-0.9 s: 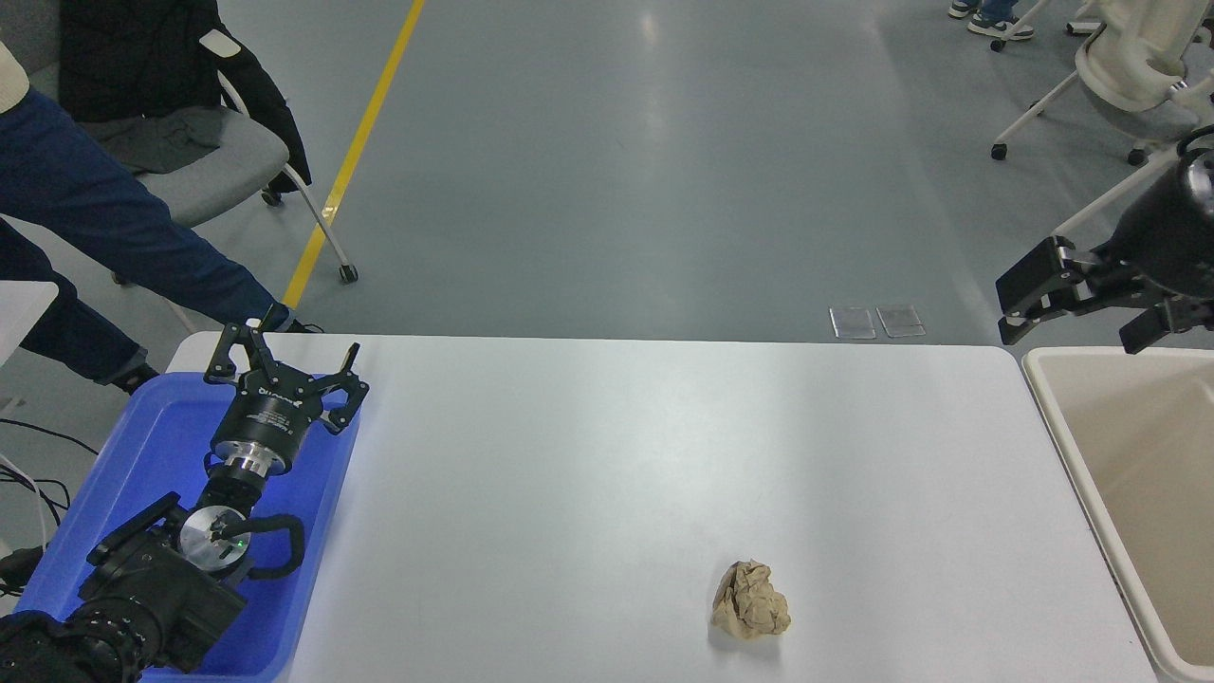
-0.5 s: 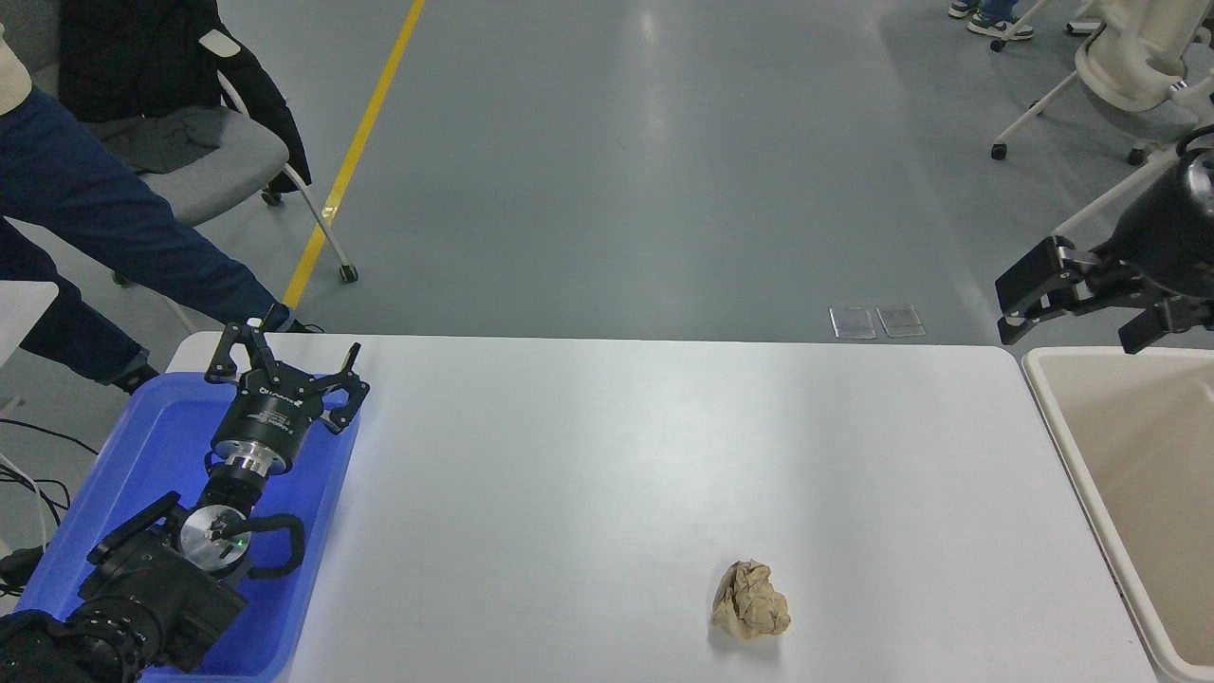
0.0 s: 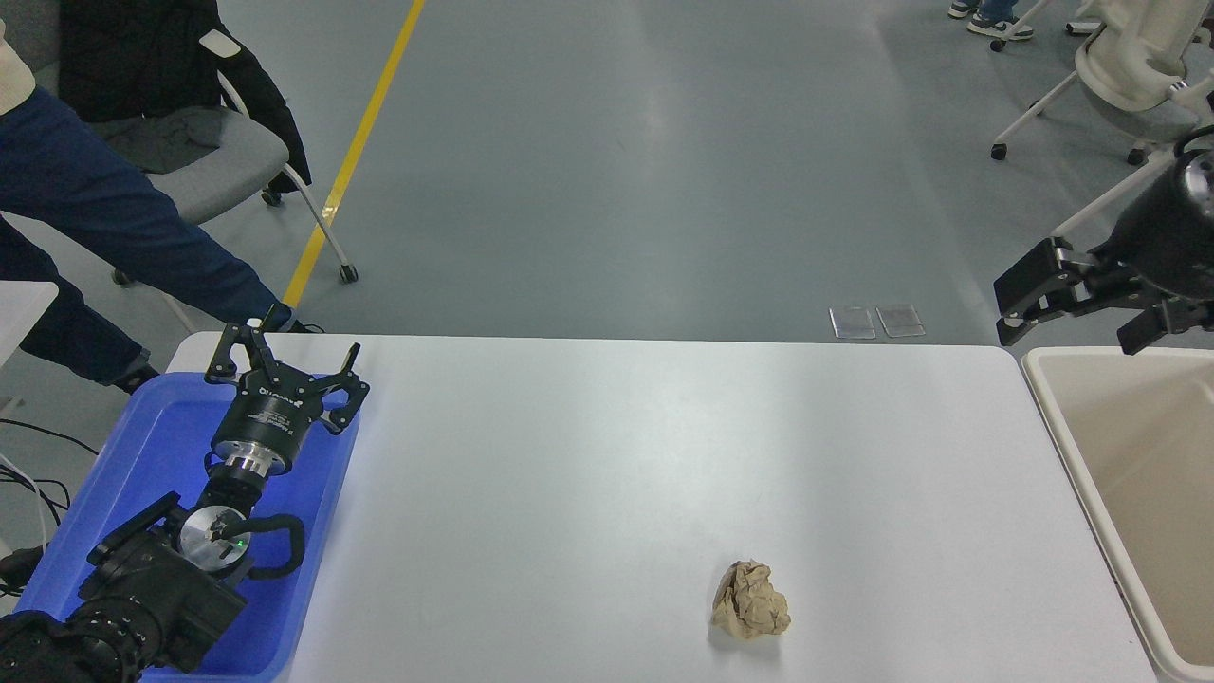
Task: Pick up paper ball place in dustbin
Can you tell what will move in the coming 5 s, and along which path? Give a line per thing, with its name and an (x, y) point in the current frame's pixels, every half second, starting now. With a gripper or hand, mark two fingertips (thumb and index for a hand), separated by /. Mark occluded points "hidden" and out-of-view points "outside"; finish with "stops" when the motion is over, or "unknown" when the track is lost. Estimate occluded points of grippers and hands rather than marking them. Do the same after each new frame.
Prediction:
crumpled brown paper ball: (751, 601) (751, 601) (751, 601) (751, 601) (751, 601) (751, 601) (751, 602) (751, 606) (777, 597) (821, 515) (865, 384)
robot's right gripper: (1010, 334)/(1124, 341) (1015, 352)/(1129, 361) (1006, 365)/(1117, 375) (888, 443)/(983, 445) (768, 513)/(844, 509) (729, 574)/(801, 569) (724, 593)/(788, 589) (754, 609)/(759, 609) (772, 608)/(772, 608) (826, 548)/(826, 548) (876, 361)/(876, 361)

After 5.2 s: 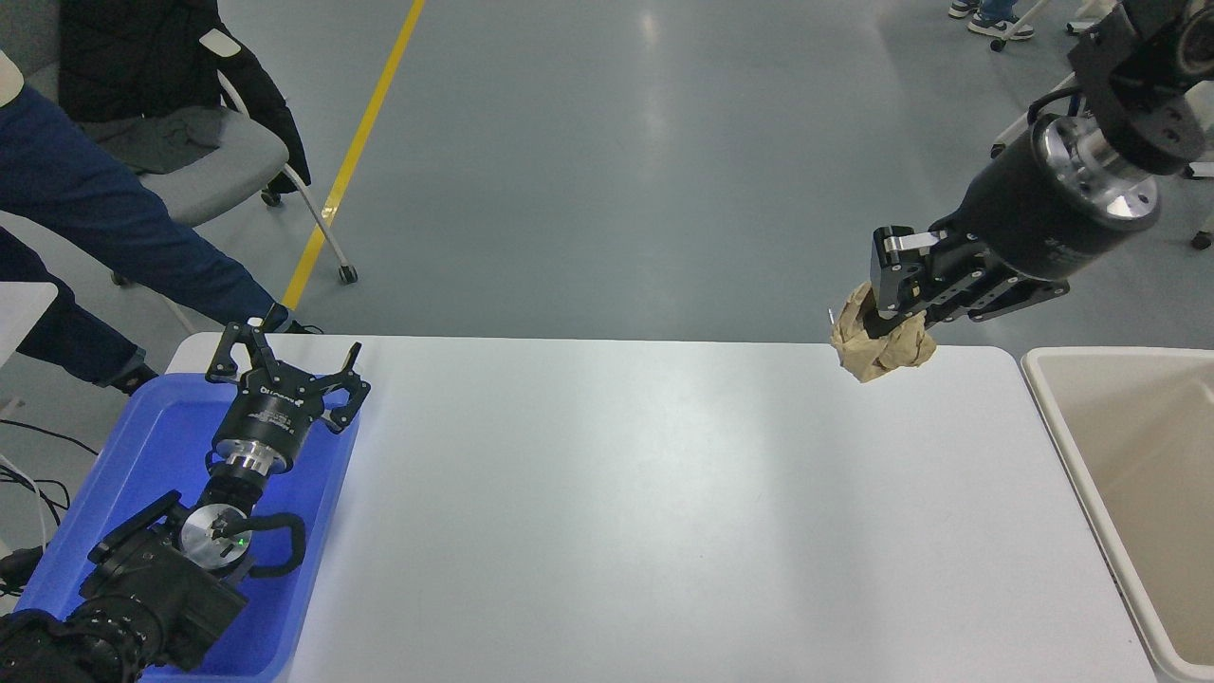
crumpled brown paper ball: (880, 332) (1003, 330) (1193, 368) hidden hidden hidden hidden hidden hidden hidden hidden
human hand: outside outside outside outside outside outside outside (670, 42)/(662, 55) outside (1150, 49)/(1136, 63) outside
robot's right gripper: (891, 326)/(891, 326) (982, 309)/(982, 309) outside outside outside outside outside (1199, 441)/outside outside outside (1069, 255)/(1008, 314)

